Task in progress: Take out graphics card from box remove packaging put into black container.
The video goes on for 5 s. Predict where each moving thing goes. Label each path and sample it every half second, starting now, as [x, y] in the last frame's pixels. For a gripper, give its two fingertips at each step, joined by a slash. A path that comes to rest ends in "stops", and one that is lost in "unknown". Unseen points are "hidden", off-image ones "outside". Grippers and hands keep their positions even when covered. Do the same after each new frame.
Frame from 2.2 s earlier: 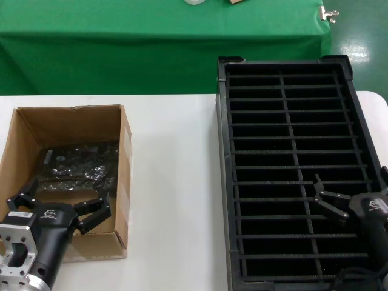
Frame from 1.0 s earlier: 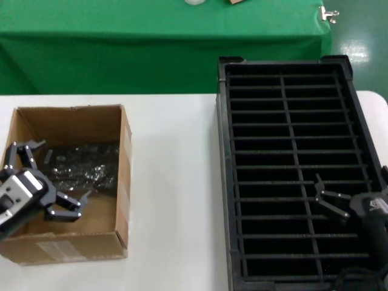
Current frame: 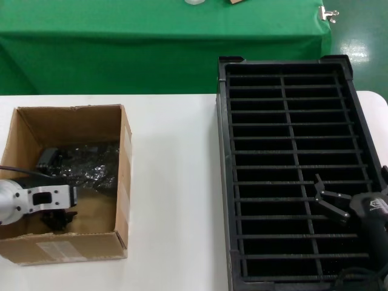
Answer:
graphics card: [78, 166] [78, 166] [78, 164] [77, 160] [76, 161] [74, 161] [67, 149] [51, 121] [86, 131] [133, 151] [151, 157]
translucent anti-static bag: [79, 168] [80, 168] [80, 165] [79, 161] [78, 161] [77, 159] [72, 141] [63, 117] [100, 128] [150, 147] [167, 151]
robot's left gripper: [69, 159]/[73, 212] [70, 153]/[70, 200] [71, 152]/[71, 184] [70, 154]/[69, 169] [68, 161]/[68, 166] [62, 161]/[62, 164] [51, 142]/[51, 145] [29, 108]/[29, 111] [68, 104]/[69, 108] [119, 138]/[120, 142] [141, 146]/[142, 150]

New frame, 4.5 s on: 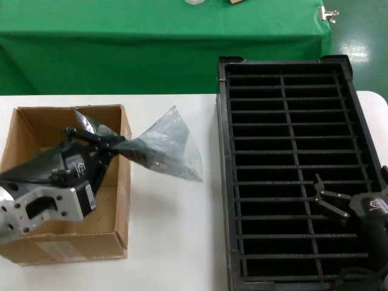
graphics card: [133, 151] [151, 157] [165, 162] stops
translucent anti-static bag: [150, 147] [167, 151] [181, 154] [181, 154] [181, 153] [180, 155] [179, 156] [175, 158] [173, 160] [172, 161] [172, 163]
robot's left gripper: [119, 138]/[120, 142] [141, 146]/[142, 150] [149, 150]/[150, 154] stops
robot's right gripper: [317, 178]/[382, 169] [317, 178]/[382, 169] [316, 177]/[381, 169] [230, 160]/[291, 134] [210, 166]/[259, 128] [213, 181]/[245, 150] [207, 187]/[217, 175] [199, 189]/[202, 184] [192, 187]/[194, 184] [191, 193]/[194, 190] [186, 193]/[190, 188]

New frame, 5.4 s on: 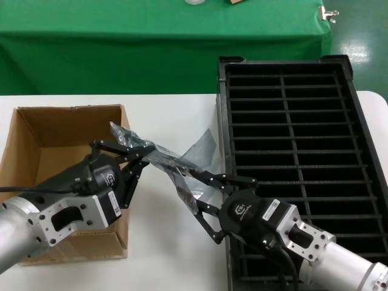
graphics card: [166, 162] [166, 163] [168, 164] [166, 165] [166, 166] [171, 163] [191, 163] [220, 166] [249, 170] [283, 179] [287, 191]
translucent anti-static bag: [172, 164] [174, 165] [175, 164] [171, 166] [171, 166] [169, 163] [171, 159] [176, 155] [182, 151] [184, 147] [185, 145]
robot's right gripper: [183, 191]/[192, 179] [188, 186]/[194, 178] [190, 186]/[200, 173] [176, 193]/[194, 169] [173, 190]/[185, 175] [184, 183]/[189, 177] [206, 171]/[212, 163] [222, 172]/[227, 164] [261, 185]/[266, 176] [314, 190]/[316, 179] [301, 197]/[300, 188]

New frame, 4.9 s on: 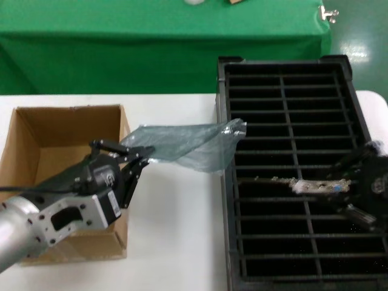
graphics card: [290, 187] [275, 205] [277, 208] [272, 213] [282, 217] [291, 221] [287, 217] [288, 209] [288, 208] [280, 208] [271, 208]
robot's right gripper: [312, 195]/[311, 185] [290, 206]/[287, 197] [293, 206]/[289, 197] [291, 208]/[288, 199] [307, 218]/[303, 209] [313, 219]/[309, 211] [305, 215]/[301, 207] [307, 202]/[303, 194] [307, 204]/[304, 196] [290, 205]/[286, 197] [277, 205]/[274, 197]

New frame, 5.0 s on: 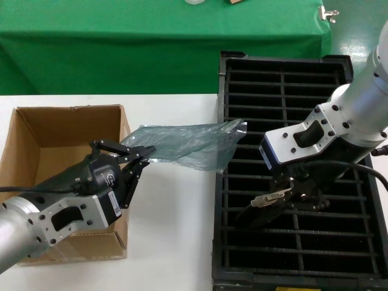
graphics card: [271, 208] [271, 207] [272, 205] [275, 208] [277, 208] [277, 207] [277, 206] [272, 211] [265, 218] stops
robot's right gripper: [277, 205]/[274, 197] [278, 207]/[274, 197] [278, 202]/[274, 194] [283, 207]/[280, 198] [290, 203]/[287, 195] [290, 200]/[287, 193] [288, 200]/[285, 192] [285, 205]/[279, 192] [284, 218]/[271, 186] [238, 182]/[248, 130] [244, 119]/[299, 76]

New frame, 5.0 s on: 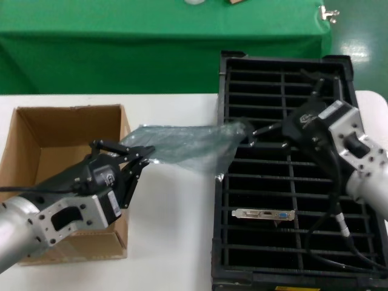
translucent anti-static bag: [185, 147] [187, 149] [170, 169] [169, 175] [170, 170] [174, 167] [176, 164] [169, 160] stops
robot's left gripper: [149, 150]/[150, 154] [152, 155]/[153, 159] [137, 173]/[139, 176] [137, 178]/[140, 181] [134, 175]/[142, 184] [118, 145]/[143, 170] [100, 120]/[145, 163] [104, 118]/[156, 167] [117, 116]/[173, 163] [110, 118]/[171, 157] [86, 131]/[151, 157]
robot's right gripper: [244, 119]/[299, 76] [259, 116]/[321, 78] [259, 116]/[321, 78] [259, 116]/[321, 78] [259, 116]/[321, 78] [259, 116]/[321, 78] [259, 116]/[321, 78] [260, 120]/[323, 83] [267, 129]/[330, 98] [279, 140]/[343, 115] [294, 153]/[359, 135]

